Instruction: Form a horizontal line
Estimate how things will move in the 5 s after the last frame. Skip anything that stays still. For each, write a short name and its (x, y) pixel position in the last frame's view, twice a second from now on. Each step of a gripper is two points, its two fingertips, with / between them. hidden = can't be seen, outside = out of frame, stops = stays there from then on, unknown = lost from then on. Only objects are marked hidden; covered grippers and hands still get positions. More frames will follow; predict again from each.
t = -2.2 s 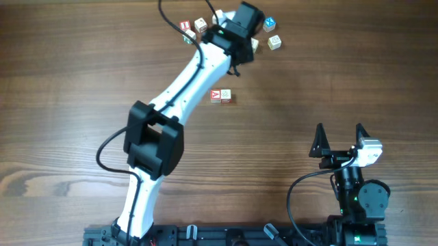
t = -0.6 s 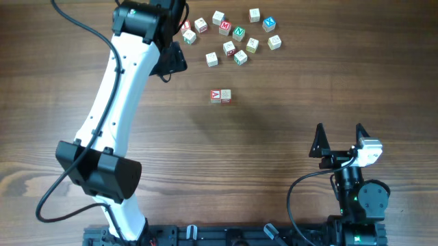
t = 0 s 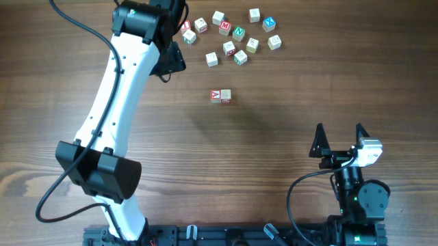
robot's left gripper: (129, 76)/(167, 68) (115, 81)/(154, 70) (89, 87)/(132, 69) (69, 114)/(114, 91) (90, 128)/(128, 107) (93, 139)/(127, 117) (81, 150)/(114, 125) (85, 155)/(117, 131) stops
robot's right gripper: (321, 123)/(358, 124) (321, 123)/(358, 124) (321, 123)/(358, 124) (327, 122)/(365, 125) (319, 121)/(344, 120) (301, 76)/(328, 83) (250, 47)/(276, 49) (236, 36)/(263, 39) (243, 39)/(263, 45) (248, 43)/(260, 47) (254, 45)/(261, 46)

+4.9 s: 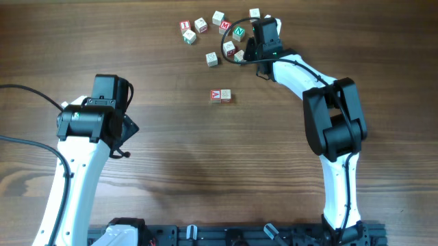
robot's left gripper: (86, 155)/(118, 131) (86, 155)/(118, 131) (101, 139)/(130, 113) (102, 138)/(131, 113) (103, 137)/(132, 112) (104, 136)/(132, 111) (104, 136)/(132, 110) (104, 136)/(132, 110) (137, 97)/(146, 89) (183, 101)/(183, 101) (192, 93)/(192, 93)
robot's right gripper: (253, 45)/(260, 47) (263, 50)/(272, 51) (251, 91)/(259, 91) (239, 96)/(246, 96) (237, 95)/(246, 94) (234, 97)/(250, 97) (245, 88)/(253, 89) (261, 85)/(261, 85) (254, 90)/(254, 90) (252, 94)/(252, 94) (252, 95)/(252, 95)

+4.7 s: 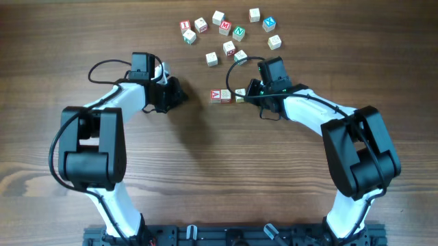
robot's left gripper: (188, 97)/(188, 97) (196, 94)/(196, 94) (201, 94)/(201, 94) (201, 94)/(201, 94) (201, 93)/(201, 93) (202, 93)/(202, 93) (211, 96)/(211, 96) stops
robot's right gripper: (252, 94)/(252, 94) (252, 95)/(252, 95) (252, 95)/(252, 95) (248, 97)/(248, 98) (246, 97)/(246, 97) (246, 96)/(246, 96) (246, 96)/(246, 96) (245, 96)/(246, 96) (249, 90)/(250, 90) (243, 94)/(243, 94) (242, 92)/(243, 92)

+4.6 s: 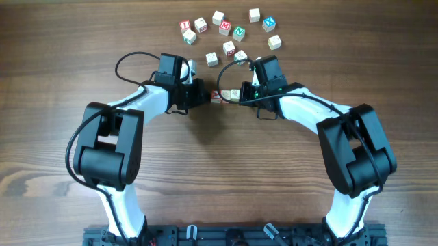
robot's right gripper: (243, 94)/(243, 94) (242, 92)/(243, 92) (244, 92)/(245, 92) (246, 66)/(246, 66) (238, 71)/(238, 71) (237, 79)/(237, 79) (236, 83)/(236, 83) (235, 84)/(235, 84) (235, 84)/(235, 84) (236, 86)/(236, 85) (245, 86)/(245, 86)

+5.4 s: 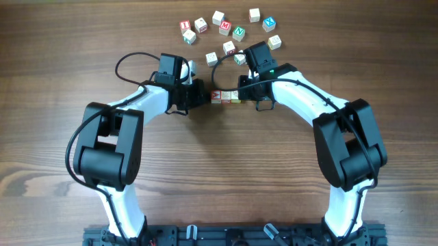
robot's left gripper: (210, 97)/(210, 97) (210, 97)/(210, 97) (210, 97)/(210, 97) (210, 97)/(210, 97) (210, 97)/(210, 97) (207, 98)/(207, 98) (186, 100)/(186, 100) (170, 103)/(170, 103) (170, 103)/(170, 102) (168, 107)/(169, 107) (161, 99)/(161, 99)
robot's right gripper: (246, 91)/(247, 91) (242, 92)/(243, 92) (242, 91)/(243, 91) (246, 93)/(246, 93) (246, 93)/(246, 93) (247, 94)/(248, 94) (250, 94)/(250, 94) (246, 97)/(246, 97) (243, 82)/(244, 82) (257, 84)/(257, 84) (259, 86)/(259, 86)

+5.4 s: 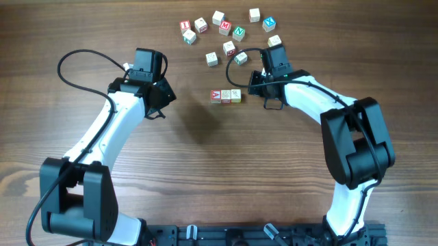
robot's left gripper: (160, 99)/(160, 99) (154, 102)/(154, 102) (154, 102)/(154, 102) (153, 101)/(153, 101) (177, 100)/(177, 100) (193, 97)/(193, 97) (205, 99)/(205, 99) (206, 99)/(206, 99) (206, 99)/(206, 99) (209, 100)/(209, 100) (209, 99)/(210, 99)
robot's right gripper: (255, 86)/(256, 86) (253, 91)/(253, 91) (241, 96)/(242, 96) (240, 98)/(240, 98) (245, 98)/(245, 98) stops

